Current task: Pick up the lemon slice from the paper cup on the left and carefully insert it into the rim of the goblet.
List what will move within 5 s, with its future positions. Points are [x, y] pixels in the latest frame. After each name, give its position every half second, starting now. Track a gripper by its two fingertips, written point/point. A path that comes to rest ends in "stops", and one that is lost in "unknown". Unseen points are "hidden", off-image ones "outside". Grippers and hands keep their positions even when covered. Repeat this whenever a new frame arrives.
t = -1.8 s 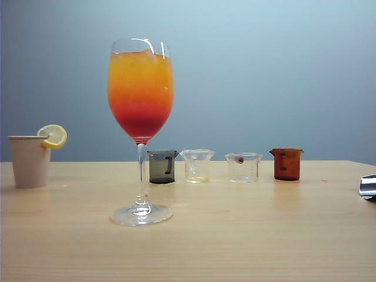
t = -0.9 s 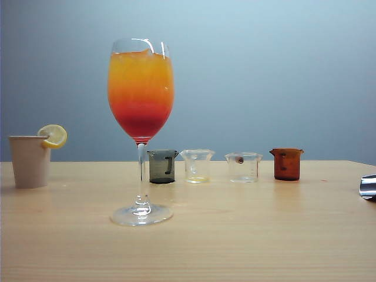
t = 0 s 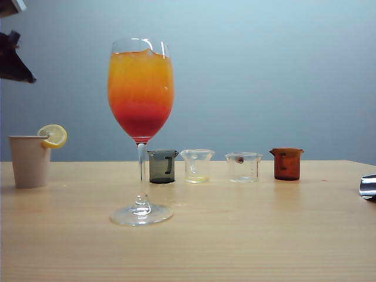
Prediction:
lemon slice: [52, 136] [52, 136] [52, 136] [52, 136] [52, 136] [52, 136] [51, 137] [52, 126] [68, 98] [99, 41] [127, 2]
robot's left gripper: [39, 83]/[41, 83] [43, 82]/[53, 80] [53, 108]/[59, 106] [54, 128]/[60, 124] [55, 132]/[60, 129] [60, 135]/[62, 134] [61, 135]/[61, 135] [63, 124]/[64, 123] [80, 95]/[80, 95] [113, 31]/[114, 30] outside

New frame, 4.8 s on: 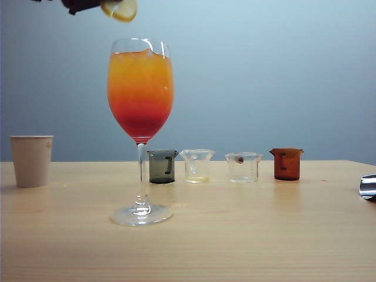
lemon slice: [119, 5] [130, 0] hidden [123, 0] [127, 5] [134, 11] [132, 6] [130, 12] [131, 22] [127, 21] [126, 25]
robot's left gripper: outside outside outside outside outside [147, 8]/[147, 6] outside [144, 11]/[144, 9] [146, 9]/[145, 8] [137, 18]/[136, 16] [138, 23]/[137, 22]

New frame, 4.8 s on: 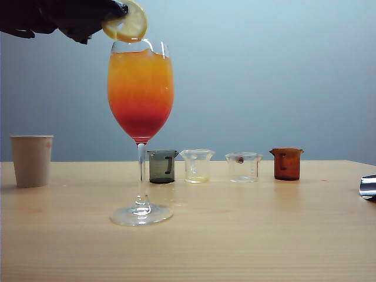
lemon slice: [125, 21] [126, 30] [113, 33] [113, 20] [119, 31] [125, 29] [125, 40] [118, 40] [118, 39] [122, 43] [122, 46]
robot's left gripper: [137, 17]/[136, 15] [138, 27]/[138, 25] [125, 29]/[124, 27] [124, 16]/[123, 14] [129, 28]/[128, 26] [136, 26]/[135, 24] [136, 34]/[135, 33] [127, 37]/[126, 36] [129, 34]/[128, 33] [133, 42]/[132, 41] [132, 44]/[131, 43]

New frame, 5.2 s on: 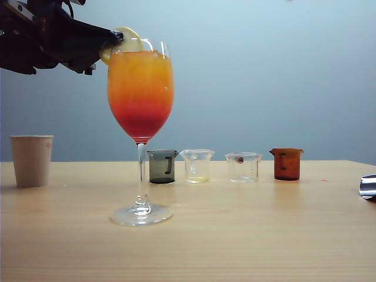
robot's left gripper: [132, 44]/[131, 43] [134, 47]/[129, 40] [135, 48]/[128, 38] [137, 51]/[126, 37] [140, 45]/[128, 27] [138, 32]/[127, 11] outside outside outside outside [40, 19]/[42, 18]
robot's right gripper: outside outside outside outside outside outside outside outside outside [318, 6]/[318, 6] [321, 7]/[321, 7]

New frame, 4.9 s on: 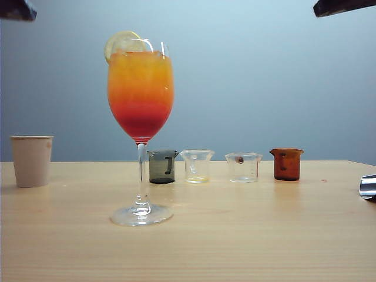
robot's left gripper: [43, 20]/[45, 19] [39, 14]/[41, 13] outside outside/[1, 27] outside outside outside stops
robot's right gripper: [321, 7]/[321, 7] [321, 7]/[321, 7] [321, 7]/[321, 7] [321, 7]/[321, 7] [321, 7]/[321, 7] [321, 7]/[321, 7] [321, 7]/[321, 7] [321, 7]/[321, 7] outside outside outside

